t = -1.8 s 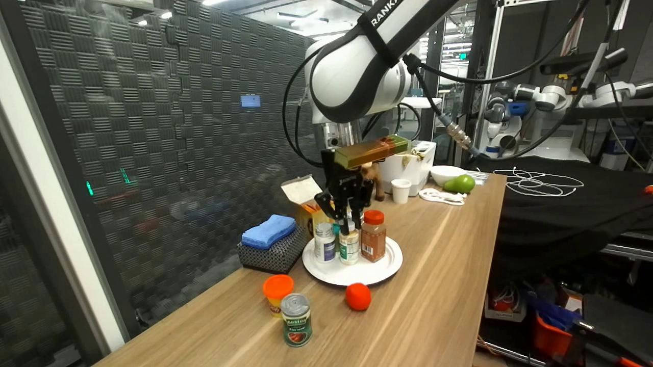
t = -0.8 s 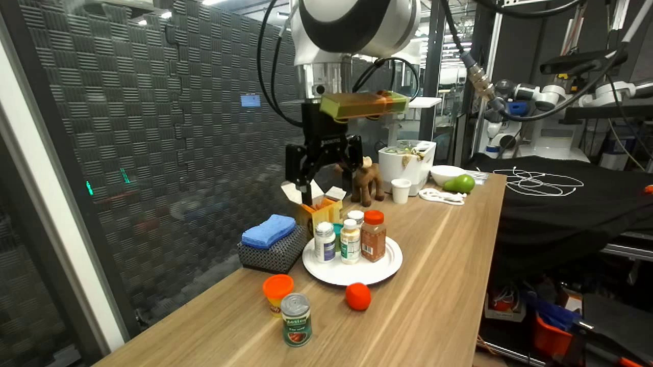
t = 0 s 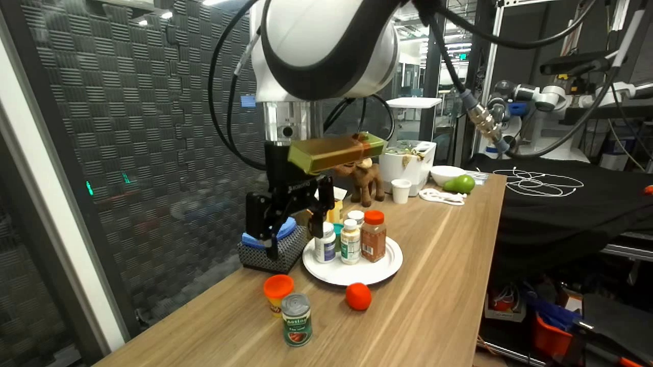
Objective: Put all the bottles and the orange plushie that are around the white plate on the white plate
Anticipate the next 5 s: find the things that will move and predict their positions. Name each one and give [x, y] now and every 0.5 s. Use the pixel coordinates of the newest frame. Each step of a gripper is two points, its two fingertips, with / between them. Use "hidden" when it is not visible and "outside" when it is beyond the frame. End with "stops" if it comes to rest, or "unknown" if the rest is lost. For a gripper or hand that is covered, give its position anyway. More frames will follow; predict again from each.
yellow tub with orange lid: [280, 296] [280, 296] [280, 296] [279, 296] [278, 297] [278, 292] [291, 264] [312, 251] [329, 255] stops
gripper: [316, 236]/[275, 256] [311, 261]/[270, 283] [301, 268]/[262, 290] [298, 275]/[259, 297] [294, 286]/[266, 303] [291, 286]/[270, 299] [298, 254]/[276, 262] [328, 245]/[307, 252] [342, 251]/[322, 258] [348, 247]/[328, 253] [346, 246]/[326, 249]

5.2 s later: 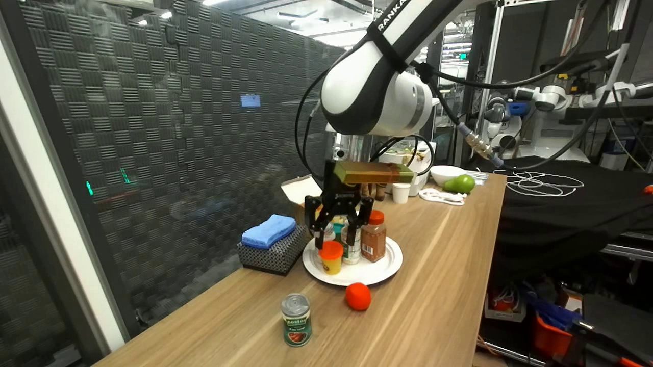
green-labelled tin can: [297, 320] [297, 320] [297, 320] [297, 320] [297, 320] [297, 320] [299, 315] [316, 274] [336, 243] [368, 238] [375, 240]
gripper: [349, 245]/[321, 248] [348, 238]/[312, 241] [337, 218]/[296, 220] [346, 238]/[302, 258] [324, 272]/[280, 298] [318, 294]/[273, 324] [308, 302]/[280, 321] [309, 271]/[288, 281] [347, 229]/[327, 237] [379, 227]/[361, 234] [384, 228]/[366, 234]

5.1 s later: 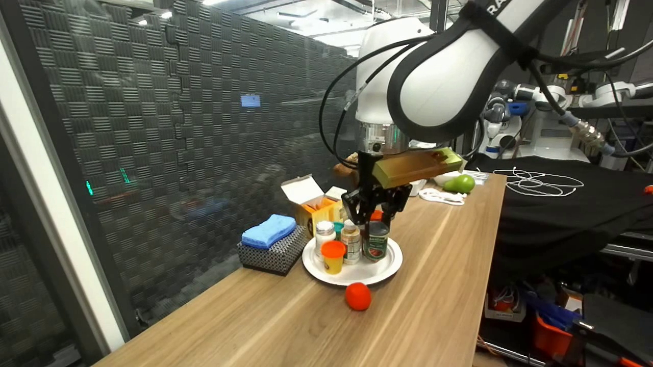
green-labelled tin can: [375, 241] [374, 255] [372, 253] [372, 255] [370, 256] [369, 256] [369, 256] [369, 256] hidden hidden hidden
round orange-red plushie: [358, 297] [358, 297] [358, 297] [358, 297] [358, 297] [358, 297] [358, 297] [358, 297] [358, 297] [358, 294] [356, 280]
gripper: [384, 231]/[366, 237] [382, 247]/[364, 253] [380, 243]/[363, 248] [381, 246]/[362, 251] [387, 235]/[352, 245] [389, 243]/[348, 254] [388, 277]/[348, 303] [383, 277]/[349, 308] [372, 287]/[339, 320] [364, 285]/[337, 310] [361, 290]/[345, 305]

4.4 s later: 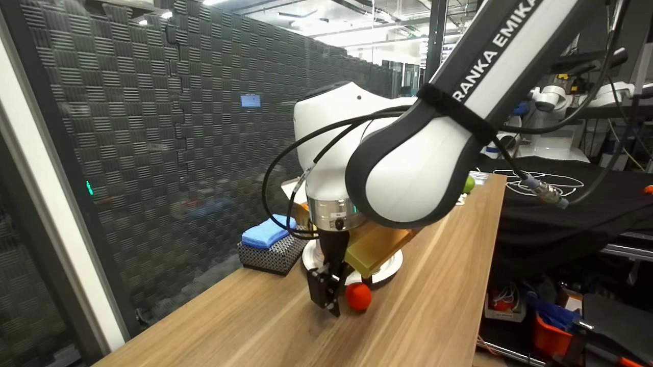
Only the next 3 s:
round orange-red plushie: [358, 297] [356, 283] [354, 269] [354, 263] [348, 258] [354, 264] [354, 268]
gripper: [366, 284]/[335, 313] [361, 291]/[344, 306] [354, 266]/[336, 279] [360, 256]/[343, 268] [354, 253]/[336, 265] [359, 234]/[329, 254] [358, 218]/[321, 238]

